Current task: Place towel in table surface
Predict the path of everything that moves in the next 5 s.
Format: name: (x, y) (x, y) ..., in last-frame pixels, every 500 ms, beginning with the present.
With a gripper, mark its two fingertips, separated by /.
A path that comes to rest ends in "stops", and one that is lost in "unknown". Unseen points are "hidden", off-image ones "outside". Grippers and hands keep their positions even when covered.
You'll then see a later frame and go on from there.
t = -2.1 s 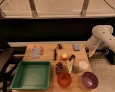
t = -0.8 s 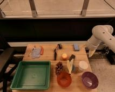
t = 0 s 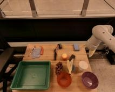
robot's right gripper: (89, 57)/(80, 49) (83, 54)/(74, 48) (71, 54)/(60, 50) (65, 54)/(55, 51) (64, 53)/(54, 49) (56, 49)/(46, 46) (49, 48)/(40, 44) (48, 49)/(38, 45) (45, 50)/(36, 46) (41, 52)/(33, 47) (38, 54)/(32, 49)

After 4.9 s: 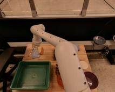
small blue-gray towel: (36, 53) (36, 53) (36, 53) (36, 53) (36, 53) (36, 52) (38, 53) (38, 53) (38, 52) (38, 50) (38, 47)
robot's right gripper: (39, 54)/(33, 49) (39, 55)/(33, 49) (38, 55)/(33, 50) (37, 57)/(33, 51) (38, 59)/(35, 53) (37, 57)/(35, 54) (37, 56)/(37, 55) (37, 56)/(37, 55) (37, 55)/(37, 54) (37, 55)/(36, 54) (37, 51)/(37, 51)

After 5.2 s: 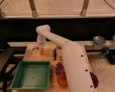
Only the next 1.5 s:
small blue-gray towel: (39, 47) (42, 47) (44, 47) (46, 48)
robot's right gripper: (39, 50)/(39, 49) (44, 48)/(44, 48) (47, 52)/(46, 48) (47, 53)/(45, 45)

